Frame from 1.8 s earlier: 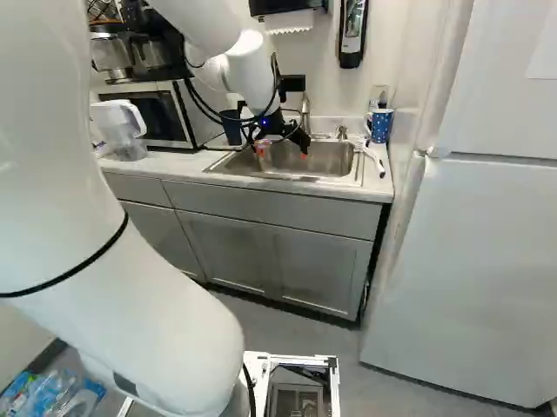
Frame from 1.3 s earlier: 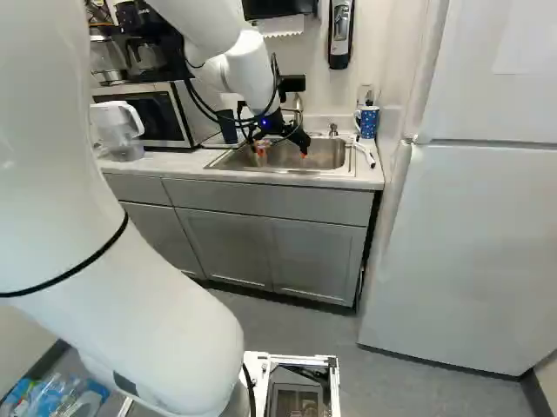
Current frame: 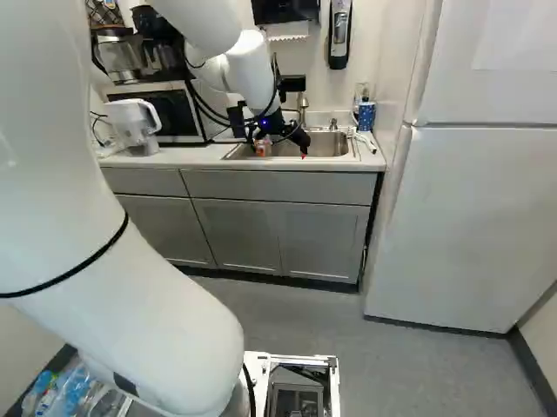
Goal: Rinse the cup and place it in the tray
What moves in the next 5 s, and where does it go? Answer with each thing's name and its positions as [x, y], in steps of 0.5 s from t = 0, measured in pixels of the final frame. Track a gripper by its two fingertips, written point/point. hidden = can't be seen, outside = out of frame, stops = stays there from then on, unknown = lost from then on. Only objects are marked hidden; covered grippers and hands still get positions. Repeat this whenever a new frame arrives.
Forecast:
black gripper with orange fingertips: [263, 157]/[304, 158] [263, 157]/[304, 158] [263, 157]/[304, 158] [262, 158]/[303, 159] [260, 161]/[301, 163] [257, 167]/[298, 168] [255, 172]/[296, 174] [249, 180]/[291, 182] [243, 187]/[286, 188] [238, 192]/[281, 192] [235, 195]/[277, 196]

